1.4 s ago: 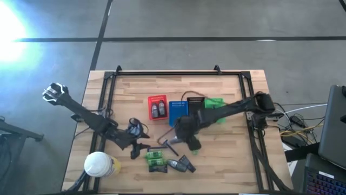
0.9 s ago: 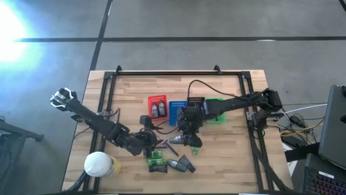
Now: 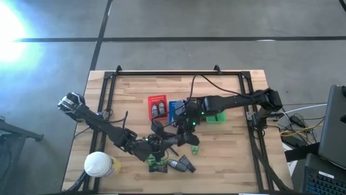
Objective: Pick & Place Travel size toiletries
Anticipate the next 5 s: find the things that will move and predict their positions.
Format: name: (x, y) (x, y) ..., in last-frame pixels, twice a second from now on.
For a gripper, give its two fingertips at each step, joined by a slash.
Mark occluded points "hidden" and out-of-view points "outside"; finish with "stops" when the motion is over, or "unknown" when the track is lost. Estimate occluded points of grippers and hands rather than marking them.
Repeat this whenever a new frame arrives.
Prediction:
gray bottle: (174, 139) (174, 139) (174, 139) (173, 139) (165, 136) (158, 134) (156, 136) (156, 139) (156, 138) (155, 125) (155, 107)
blue basket: (178, 113) (178, 113) (178, 113) (178, 112) (178, 107) (177, 103) stops
robot's left gripper: (175, 134)/(175, 141) (176, 134)/(175, 142) (176, 135)/(175, 142) (175, 135)/(174, 140) (164, 123)/(164, 127) (160, 123)/(160, 123) (156, 124)/(155, 133) (156, 133)/(154, 141) (158, 134)/(155, 141) (158, 113)/(163, 116) (153, 100)/(163, 100)
robot's right gripper: (178, 146)/(176, 140) (178, 146)/(176, 141) (177, 145)/(175, 140) (177, 145)/(175, 139) (182, 138)/(180, 127) (183, 124)/(185, 112) (186, 130)/(188, 117) (185, 129)/(187, 116) (184, 129)/(186, 116) (185, 125)/(188, 113) (185, 125)/(188, 112)

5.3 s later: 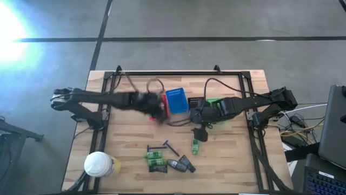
gray bottle: (177, 165) hidden hidden hidden (159, 103) (160, 105) stops
robot's left gripper: (164, 112)/(171, 119) (178, 151)/(174, 164) (182, 161)/(178, 173) (181, 160)/(179, 167) (168, 126)/(173, 131) (158, 97)/(164, 95) (158, 100)/(166, 98) (162, 102)/(171, 103) (166, 134)/(170, 144) (155, 153)/(157, 163) (148, 152)/(147, 162)
robot's right gripper: (192, 130)/(194, 118) (203, 133)/(205, 120) (216, 133)/(220, 121) (215, 132)/(220, 120) (213, 126)/(218, 114) (211, 119)/(218, 107) (211, 119)/(218, 108) (211, 119)/(218, 108) (203, 136)/(206, 123) (191, 154)/(195, 143) (187, 168)/(191, 155)

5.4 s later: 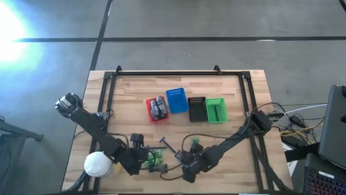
dark gray tube: (183, 159) (183, 161) (188, 138) (194, 115) hidden hidden hidden (195, 112) stops
robot's left gripper: (147, 150)/(146, 160) (147, 149)/(146, 159) (147, 142)/(147, 154) (140, 119)/(144, 130) (136, 111)/(141, 122) (136, 109)/(141, 120) (137, 111)/(142, 121) (139, 115)/(143, 124) (142, 125)/(146, 134) (143, 130)/(147, 140) (143, 130)/(146, 141)
robot's right gripper: (184, 170)/(188, 157) (186, 167)/(189, 160) (193, 153)/(195, 150) (184, 109)/(187, 108) (187, 104)/(191, 103) (194, 114)/(199, 113) (188, 117)/(196, 115) (181, 127)/(189, 120) (180, 145)/(187, 139) (175, 155)/(182, 147) (169, 172)/(167, 160)

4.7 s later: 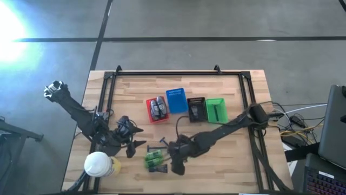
dark gray tube: (158, 168) hidden hidden hidden hidden hidden hidden hidden (202, 112) stops
robot's right gripper: (171, 163)/(174, 151) (164, 175)/(162, 164) (158, 177)/(157, 168) (159, 173)/(159, 170) (182, 148)/(182, 147) (197, 110)/(199, 109) (198, 110)/(201, 109) (191, 115)/(197, 111) (193, 144)/(203, 140) (192, 151)/(203, 149) (191, 150)/(199, 148)

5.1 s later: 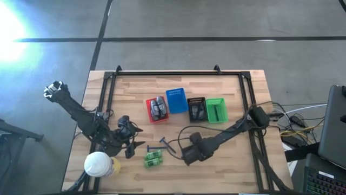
green bottle: hidden (183, 144) (180, 126) (179, 123) (178, 120) (177, 117) (175, 111) (177, 101) (178, 100) (177, 101) (176, 103)
robot's left gripper: (143, 131)/(145, 141) (147, 129)/(149, 140) (164, 113)/(166, 120) (177, 112)/(178, 119) (184, 112)/(185, 119) (184, 115)/(185, 118) (179, 106)/(181, 109) (177, 94)/(179, 94) (177, 93)/(182, 94) (178, 92)/(183, 95) (162, 126)/(163, 133)
robot's right gripper: (193, 150)/(199, 148) (182, 149)/(185, 146) (177, 133)/(181, 129) (176, 127)/(180, 124) (175, 127)/(179, 124) (175, 126)/(179, 123) (179, 131)/(185, 126) (191, 125)/(201, 123) (192, 124)/(202, 122) (192, 122)/(202, 117) (185, 123)/(193, 117)

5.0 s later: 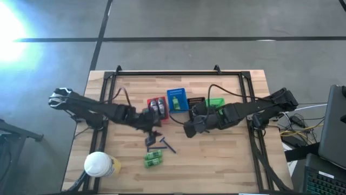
green bottle: (154, 155) (154, 155) (154, 155) (155, 155) (156, 154) (164, 128) (175, 95) (182, 100) stops
robot's left gripper: (162, 126)/(163, 133) (149, 142)/(149, 149) (151, 148)/(151, 156) (155, 151)/(155, 159) (154, 154)/(154, 160) (164, 140)/(166, 143) (174, 96)/(177, 95) (178, 98)/(184, 97) (176, 116)/(180, 121) (154, 154)/(157, 162) (150, 167)/(152, 176)
robot's right gripper: (185, 123)/(193, 117) (177, 136)/(187, 129) (179, 141)/(189, 134) (182, 142)/(191, 134) (187, 140)/(195, 132) (206, 121)/(216, 115) (212, 111)/(222, 105) (216, 110)/(225, 106) (216, 111)/(226, 106) (211, 116)/(221, 107) (208, 121)/(218, 112)

